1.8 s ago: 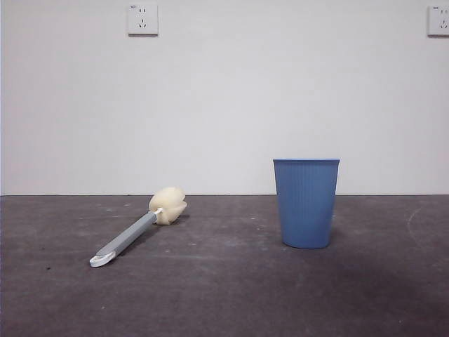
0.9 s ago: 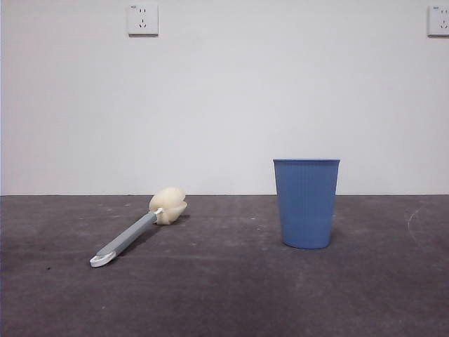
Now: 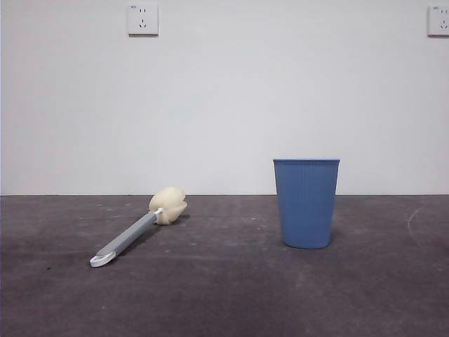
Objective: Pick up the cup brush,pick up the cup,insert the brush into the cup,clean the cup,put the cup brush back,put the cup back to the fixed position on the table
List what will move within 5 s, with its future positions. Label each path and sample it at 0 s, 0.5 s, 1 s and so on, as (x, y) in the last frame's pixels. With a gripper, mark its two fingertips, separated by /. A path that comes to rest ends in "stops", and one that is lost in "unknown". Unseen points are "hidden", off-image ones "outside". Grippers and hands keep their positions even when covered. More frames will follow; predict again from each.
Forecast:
sponge cup brush with grey handle: (142, 225) (142, 225) (142, 225) (142, 225) (142, 225) (142, 225) (145, 221) (154, 164) (142, 91) (132, 68) (131, 71)
left gripper: outside outside (70, 156)/(136, 153) (83, 220)/(151, 225) (83, 234)/(145, 240) (94, 247)/(132, 252) (108, 241)/(125, 247) (114, 178)/(129, 182) (93, 101)/(106, 107) (78, 76)/(90, 83) (74, 78)/(87, 85)
right gripper: outside outside outside outside outside outside outside (398, 2)/(448, 39) (368, 81)/(422, 119) (323, 175)/(382, 201) (291, 220)/(347, 232)

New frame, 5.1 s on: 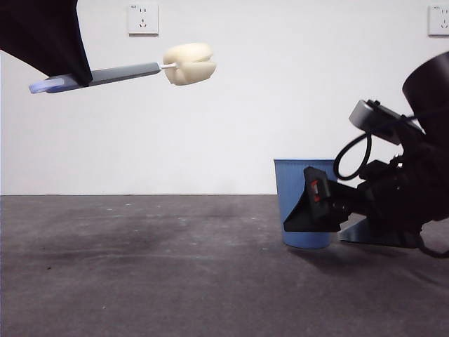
sponge cup brush with grey handle: (130, 72) (131, 72) (131, 72) (126, 93) (135, 106) (165, 123) (208, 142) (185, 156) (179, 157) (219, 157) (165, 150)
blue ribbed cup: (307, 202) (307, 202) (312, 197) (317, 140) (372, 144) (355, 140) (338, 136) (330, 135) (323, 133) (325, 131) (335, 122)
left gripper: (74, 79)/(86, 85) (74, 79)/(87, 85) (74, 79)/(86, 85) (43, 99)/(52, 104) (25, 108)/(29, 114) (56, 126)/(56, 133) (108, 149)/(105, 156) (64, 174)/(64, 182) (61, 175)/(59, 183) (124, 176)/(123, 184) (49, 179)/(54, 185)
right gripper: (285, 227)/(340, 237) (270, 216)/(323, 225) (280, 219)/(317, 225) (293, 174)/(335, 174) (389, 190)/(398, 167) (385, 185)/(375, 159) (378, 180)/(353, 153) (371, 179)/(343, 151) (364, 179)/(337, 150) (365, 176)/(341, 148) (361, 168)/(357, 143)

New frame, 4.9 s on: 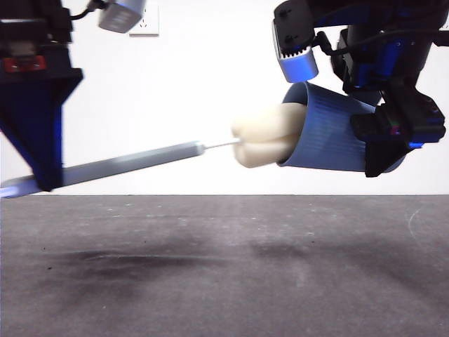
sponge cup brush with grey handle: (172, 154) (139, 137) (120, 156) (127, 213) (131, 225) stops
blue ribbed cup: (339, 129) (321, 94) (306, 68) (298, 60) (295, 56) (285, 38) (281, 146) (303, 181) (303, 192) (304, 201) (305, 201)
left gripper: (46, 183)/(49, 190) (62, 161)/(72, 167) (76, 177)/(92, 182) (87, 235)/(105, 241) (90, 250)/(120, 253) (75, 250)/(142, 243) (70, 82)/(132, 54) (41, 42)/(101, 5) (38, 43)/(98, 7) (35, 44)/(96, 9) (31, 47)/(92, 13)
right gripper: (371, 176)/(359, 148) (321, 138)/(351, 123) (284, 108)/(340, 102) (273, 97)/(331, 95) (269, 94)/(328, 93) (257, 71)/(313, 76) (258, 178)/(299, 171) (279, 210)/(315, 206) (277, 227)/(319, 223) (280, 242)/(328, 238) (311, 237)/(369, 235)

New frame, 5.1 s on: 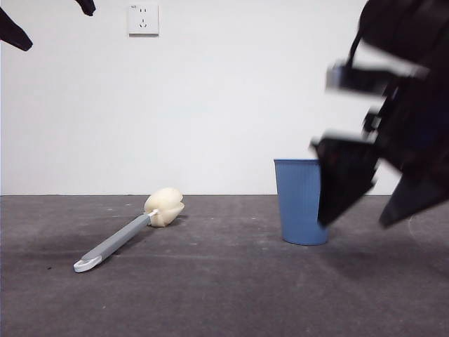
left gripper: (29, 48)/(91, 15) (14, 58)/(78, 25) (0, 74)/(46, 44) (0, 74)/(46, 44) outside outside outside outside outside outside outside
right gripper: (323, 224)/(382, 224) (383, 39)/(432, 87) (405, 41)/(448, 88) (405, 41)/(448, 88) (405, 41)/(448, 88) (405, 41)/(448, 88) (405, 41)/(448, 88) (405, 41)/(448, 88) (405, 41)/(448, 88) (408, 45)/(448, 91) outside

